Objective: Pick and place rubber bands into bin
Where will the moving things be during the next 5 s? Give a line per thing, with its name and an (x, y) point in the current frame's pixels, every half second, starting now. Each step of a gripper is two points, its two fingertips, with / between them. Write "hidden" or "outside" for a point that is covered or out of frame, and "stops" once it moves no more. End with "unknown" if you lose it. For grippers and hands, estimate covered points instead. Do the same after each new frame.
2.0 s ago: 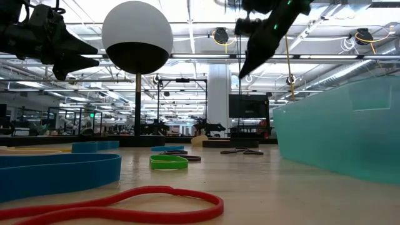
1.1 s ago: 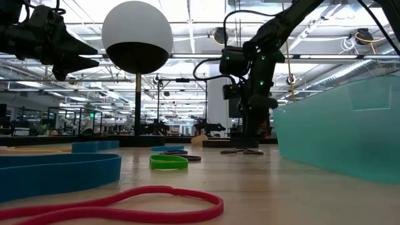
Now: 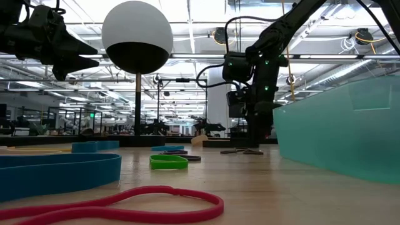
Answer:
wide black rubber band: (231, 144) (231, 144) (233, 144) (243, 85) (254, 27) hidden (308, 5) hidden hidden hidden hidden
robot's right gripper: (255, 142)/(252, 140) (251, 142)/(250, 141) (252, 144)/(252, 144) (238, 97)/(238, 97) (251, 2)/(251, 2) outside outside (347, 11)/(347, 11) (389, 99)/(389, 99) (396, 141)/(396, 140) (399, 136)/(385, 134)

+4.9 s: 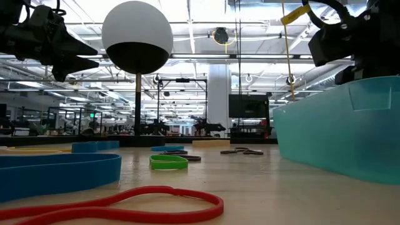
robot's right gripper: (396, 140)/(385, 138) (356, 67)/(347, 75) outside outside outside (223, 52)/(222, 53) (206, 106)/(206, 105) (206, 128)/(205, 127) (204, 131)/(203, 130) (208, 143)/(207, 140) (212, 144)/(212, 144)

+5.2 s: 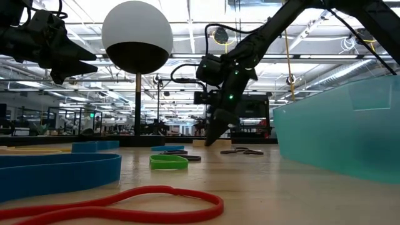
wide tan rubber band: (212, 143) (213, 86) (264, 18) (303, 19) (342, 21) (369, 37) hidden hidden hidden hidden hidden
robot's right gripper: (212, 141)/(212, 141) (210, 71)/(210, 71) outside outside outside (381, 9)/(381, 9) (394, 74)/(394, 74) (398, 136)/(398, 136) outside outside/(399, 150) outside/(385, 117)

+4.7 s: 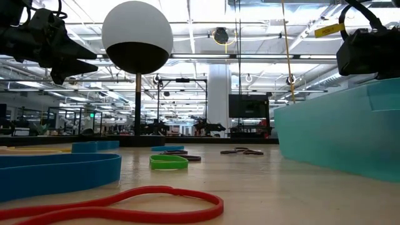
robot's right gripper: outside/(395, 150) (384, 64)/(366, 82) outside outside outside (246, 16)/(244, 21) (232, 91)/(230, 94) (239, 125)/(238, 126) (240, 134)/(239, 135) (244, 148)/(241, 147) (242, 148)/(240, 146)

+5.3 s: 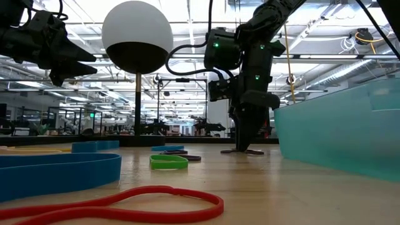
thin dark rubber band: (242, 151) (241, 151) (239, 141) (233, 85) (252, 30) (328, 30) hidden hidden hidden hidden hidden
robot's left gripper: (98, 71)/(96, 61) (98, 71)/(96, 61) (98, 71)/(96, 60) (98, 71)/(96, 60) (98, 70)/(97, 60) (98, 70)/(97, 59) (98, 70)/(97, 59) (98, 70)/(97, 59) (99, 69)/(97, 58) (100, 52)/(95, 41) (101, 58)/(97, 48)
robot's right gripper: (256, 158)/(253, 157) (262, 162)/(262, 162) (256, 148)/(256, 148) (232, 77)/(232, 77) (237, 0)/(237, 0) (306, 2)/(306, 2) (379, 94)/(379, 94) (392, 128)/(391, 128) (393, 112)/(379, 116) (330, 61)/(325, 67) (295, 37)/(291, 43)

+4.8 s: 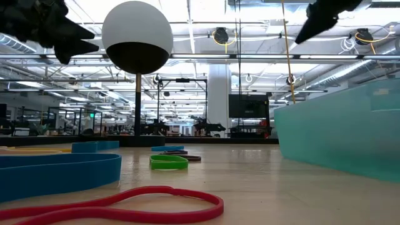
yellow rubber band: (42, 149) (42, 149) (42, 149) (42, 149) (42, 149) (42, 149) (42, 149) (42, 149) (44, 146) (67, 119) (129, 50)
robot's left gripper: (100, 49)/(95, 38) (97, 82)/(92, 75) (64, 111)/(63, 107) (49, 129)/(46, 129) (41, 137)/(38, 141) (38, 149)/(34, 154) (36, 160)/(34, 163) (38, 159)/(37, 160) (37, 159)/(37, 159) (65, 116)/(65, 116) (133, 42)/(133, 42)
robot's right gripper: (301, 33)/(297, 41) (295, 58)/(291, 59) (286, 65)/(283, 64) (284, 63)/(281, 63) (281, 58)/(277, 60) (281, 58)/(277, 60) (284, 57)/(279, 60) (283, 57)/(278, 60) (283, 57)/(278, 60) (282, 56)/(278, 59) (279, 53)/(274, 56)

